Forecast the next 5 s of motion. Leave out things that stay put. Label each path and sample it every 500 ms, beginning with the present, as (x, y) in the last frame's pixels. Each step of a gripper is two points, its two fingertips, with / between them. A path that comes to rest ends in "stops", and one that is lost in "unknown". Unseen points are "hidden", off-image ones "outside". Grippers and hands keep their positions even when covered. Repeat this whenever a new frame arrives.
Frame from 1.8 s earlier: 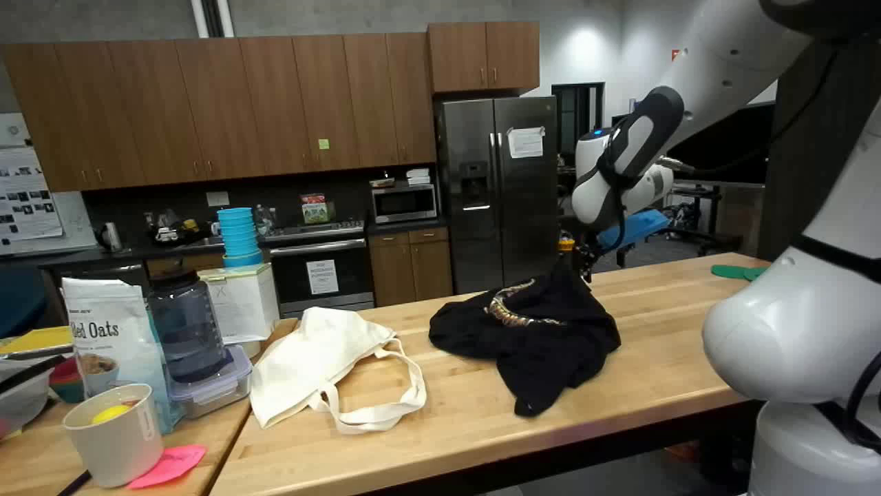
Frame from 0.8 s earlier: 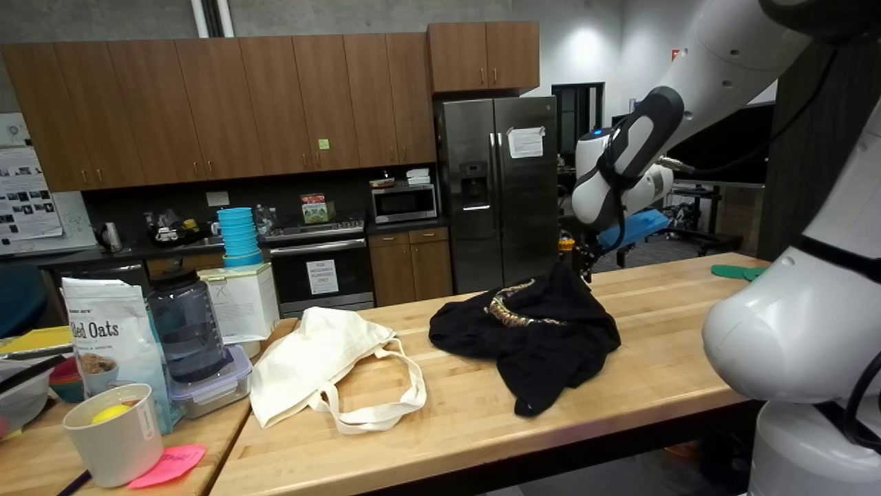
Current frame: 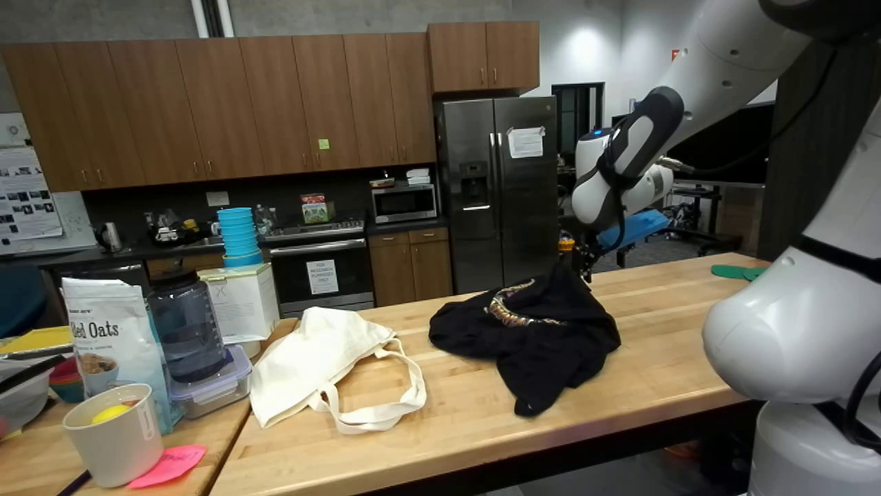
gripper: (619, 268)/(589, 282) (619, 268)/(589, 282) (600, 263)/(571, 279) (569, 247)/(544, 267) (528, 233)/(505, 254) (507, 248)/(486, 269) (493, 274)/(473, 295) (482, 301)/(463, 323) (491, 307)/(472, 329) (500, 310)/(483, 329) (500, 314)/(494, 321)

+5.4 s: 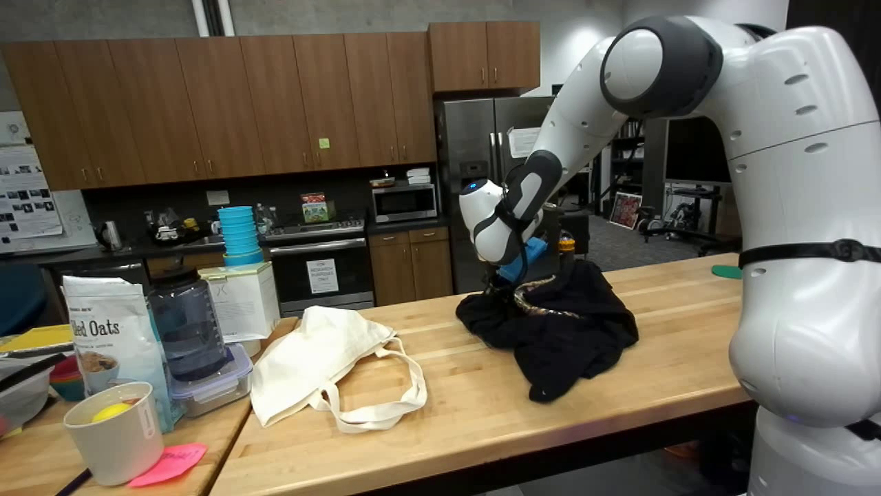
black sweatshirt: (555, 322) (573, 316) (596, 312) (626, 310) (655, 311) (678, 306) (701, 301) (722, 296) (741, 290) (756, 285) (765, 281)
gripper: (511, 305)/(509, 307) (537, 279)/(535, 281) (570, 262)/(567, 264) (612, 250)/(609, 252) (658, 244)/(655, 245) (689, 240)/(685, 241) (714, 239)/(711, 241) (738, 239)/(734, 240) (767, 245)/(764, 246) (792, 252)/(788, 253) (802, 259)/(798, 260)

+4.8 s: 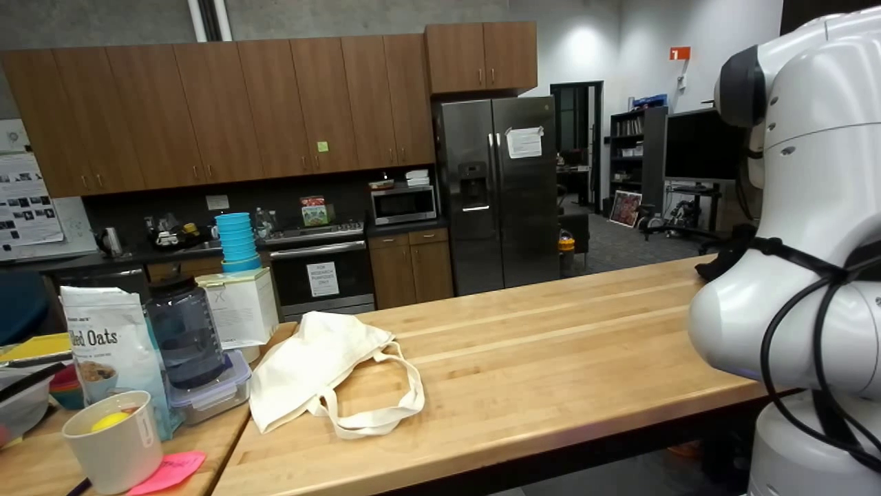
gripper: (801, 256)/(797, 257) (795, 261)/(791, 262) (784, 259)/(780, 260) (784, 260)/(781, 260) (784, 260)/(781, 260) (784, 256)/(766, 260) (784, 242)/(750, 252) (780, 232)/(744, 244) (758, 238)/(725, 253) (751, 259)/(718, 274) (721, 274)/(688, 289)

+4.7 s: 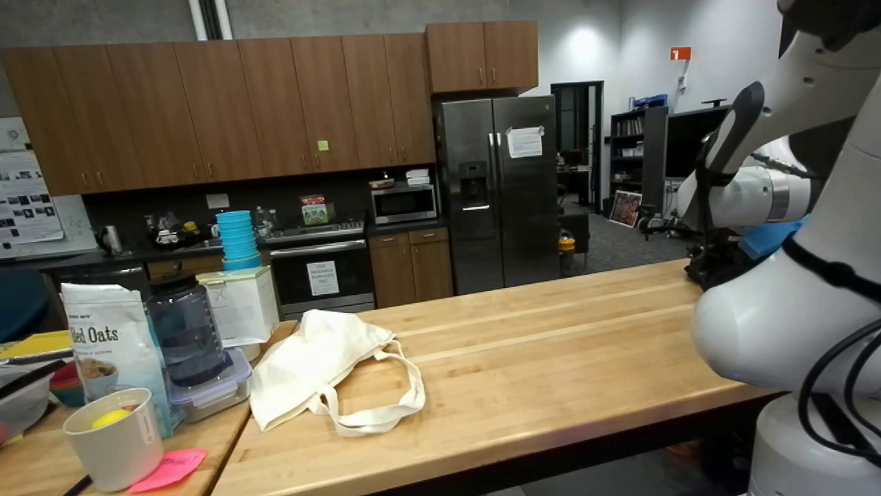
gripper: (738, 265)/(705, 280) (715, 280)/(681, 293) (710, 295)/(675, 307) (698, 308)/(681, 313) (697, 311)/(697, 311) (711, 314)/(710, 314) (734, 312)/(734, 312) (752, 303)/(752, 303) (770, 303)/(769, 303) (799, 305)/(799, 305) (794, 299)/(794, 299)

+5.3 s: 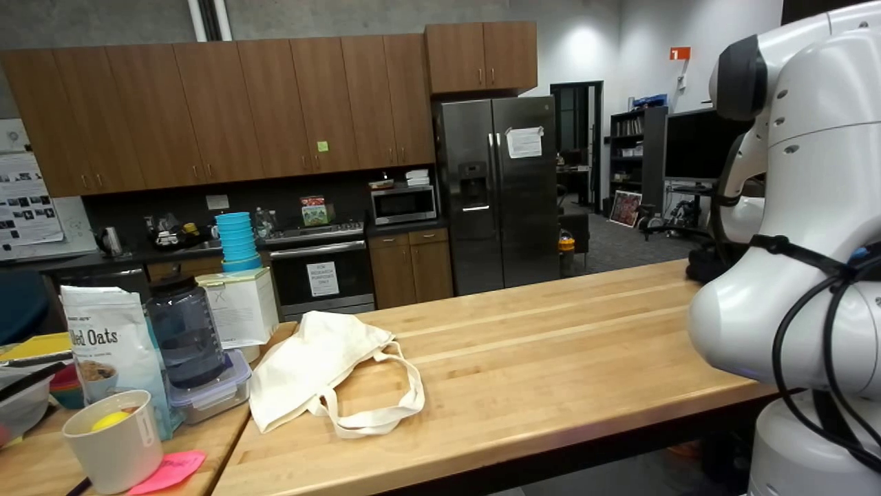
gripper: (778, 291)/(778, 291) (756, 273)/(755, 273) (738, 261)/(737, 261) (708, 247)/(708, 247) (654, 236)/(654, 236) (615, 230)/(614, 231) (613, 225)/(606, 231) (613, 224)/(604, 232) (567, 211)/(551, 232) (519, 197)/(508, 225) (488, 201)/(487, 232)

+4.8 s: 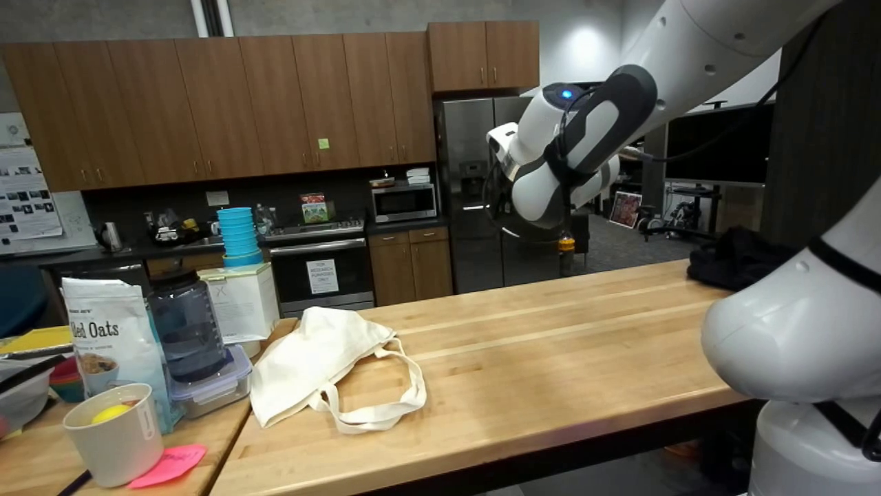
gripper: (499, 196)/(493, 227) (476, 201)/(481, 233) (473, 197)/(478, 229) (462, 225)/(467, 255) (431, 256)/(437, 285) (398, 262)/(406, 289) (377, 271)/(385, 297) (358, 285)/(368, 309) (346, 309)/(358, 331) (348, 316)/(357, 333) (358, 313)/(360, 317)

